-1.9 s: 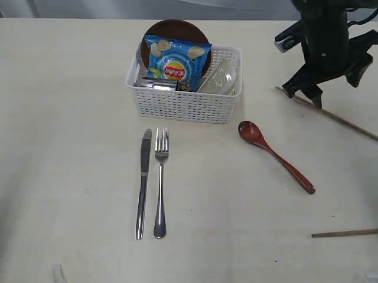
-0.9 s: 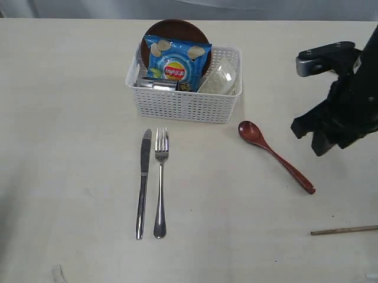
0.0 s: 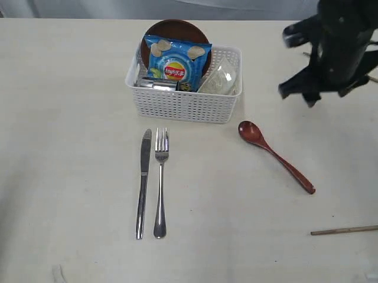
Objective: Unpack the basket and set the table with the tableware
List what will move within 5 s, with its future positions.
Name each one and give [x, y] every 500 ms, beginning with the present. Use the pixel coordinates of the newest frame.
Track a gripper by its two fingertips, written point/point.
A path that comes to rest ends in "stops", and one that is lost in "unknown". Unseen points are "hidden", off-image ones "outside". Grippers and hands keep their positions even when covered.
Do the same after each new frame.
light brown wooden chopstick: [344, 68] [344, 68] [344, 68] [344, 68] [344, 68] [352, 74] [348, 74] [345, 74] stops
robot's right gripper: [307, 107]/[338, 96] outside [374, 75]/[374, 75] [364, 81]/[365, 81] [368, 76]/[368, 76] [359, 90]/[359, 90] [346, 77]/[365, 83] [324, 63]/[341, 79] [324, 75]/[333, 82] [330, 84]/[330, 85] [362, 79]/outside

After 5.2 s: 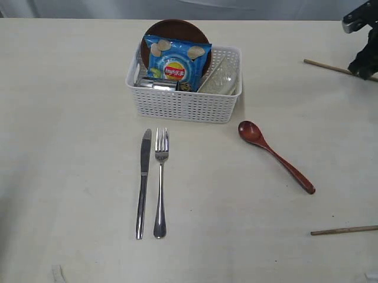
light brown wooden chopstick: [344, 71] [344, 71] [345, 68] [346, 64] [345, 68] [343, 76] [326, 121] [323, 127] stops
red-brown wooden spoon: [273, 154] [273, 154] [273, 154] [273, 154] [273, 154] [273, 154] [273, 154] [273, 154] [273, 154] [290, 143] [317, 126]
robot's right gripper: [360, 80]/outside [352, 85]/[365, 74] [355, 86]/[355, 86] [341, 89]/[341, 89] [373, 60]/[373, 60] [341, 82]/[341, 82] [340, 73]/[340, 73] [344, 79]/[344, 79] [272, 133]/[281, 126] [263, 157]/[280, 141] [284, 163]/[287, 159]

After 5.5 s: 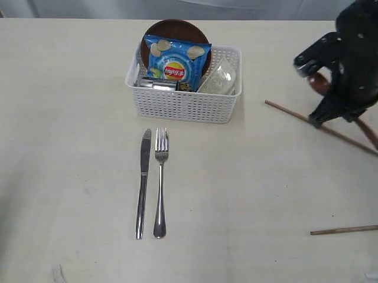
dark brown wooden chopstick: [346, 230] [346, 230] [346, 230] [346, 230] [346, 230] [346, 230] [346, 230] hidden [338, 205] [307, 163] [309, 152]
red-brown wooden spoon: [345, 108] [348, 111] [351, 113] [353, 114] [353, 114] [353, 114] [353, 114] [353, 114] [353, 114] hidden [353, 114]
robot's right gripper: [344, 120]/[349, 117] outside [368, 126]/outside [351, 152]/[359, 141] outside [362, 241]/[358, 215] [358, 249]/[353, 224] [350, 235]/[346, 221] [324, 208]/[323, 205] [284, 161]/[283, 158] [278, 148]/[278, 146]

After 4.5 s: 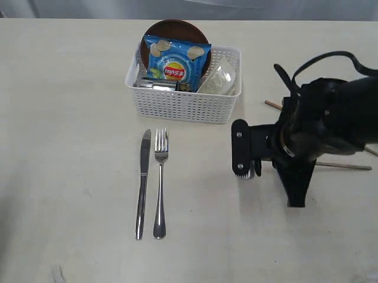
dark brown wooden chopstick: [307, 163] [309, 152] [317, 145] [319, 141] [320, 138] stops
white ceramic bowl: [218, 83] [218, 83] [218, 83] [218, 83] [218, 83] [218, 83] [213, 82] [193, 77] [189, 52] [204, 21] [229, 58]
white plastic basket: [184, 84] [184, 84] [184, 84] [184, 84] [184, 84] [184, 84] [182, 86] [172, 91] [167, 87] stops
blue Lay's chip bag: [175, 66] [175, 66] [175, 66] [175, 66] [175, 66] [175, 66] [169, 67] [138, 70] [132, 61] [145, 65] [145, 65]
brown round plate: [176, 54] [176, 54] [176, 54] [176, 54] [176, 54] [176, 54] [171, 56] [148, 66] [143, 63] [144, 67] [144, 67]
shiny metal cup: [158, 88] [158, 88] [158, 88] [158, 88] [158, 88] [158, 88] [156, 91] [148, 104] stops
steel table knife: [144, 183] [144, 183] [144, 183] [144, 183] [144, 183] [144, 183] [143, 185] [142, 193] stops
robot's right gripper: [284, 161]/[283, 158] [278, 148]/[278, 146] [292, 137]/[292, 136] [304, 146]/[313, 121] [272, 65]/[304, 55] [203, 57]/[231, 59] [214, 75]/[228, 75] [218, 68]/[221, 68] [215, 46]/[218, 46] outside [306, 33]/[310, 33]

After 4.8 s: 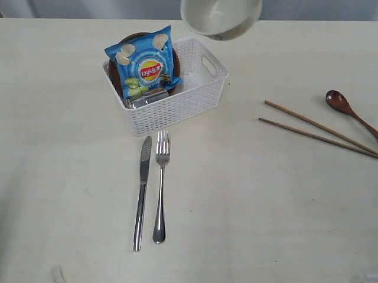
red-brown wooden spoon: [353, 114] [353, 114] hidden hidden [353, 114] [353, 114] [355, 114] [361, 111] [339, 111] [317, 112] [309, 139]
white ceramic bowl: [221, 12] [241, 126] [256, 165] [258, 171] stops
robot's right gripper: outside [309, 128]/[312, 128] [287, 165]/[290, 166] [289, 179]/[294, 180] [325, 121]/[372, 115] [368, 129]/outside [359, 130]/outside [372, 130]/[376, 128] [367, 75]/[371, 72] [308, 75]/[309, 69] [320, 145]/[318, 140]

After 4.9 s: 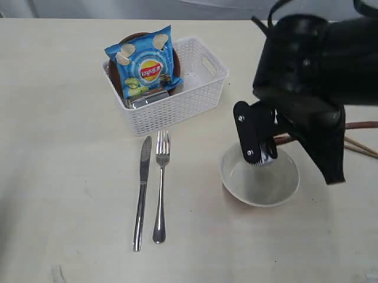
red-brown wooden spoon: [313, 133] [295, 160] [280, 171] stops
robot's right gripper: [323, 135]/[321, 130] [306, 158]/[305, 154] [310, 167]/[302, 140] [341, 140]/[337, 123] [377, 124]/outside [316, 98]/[329, 93] [299, 116]/[308, 110] [298, 112]/[306, 106] [284, 123]/[295, 110] [279, 131]/[288, 116] [281, 133]/[287, 123]

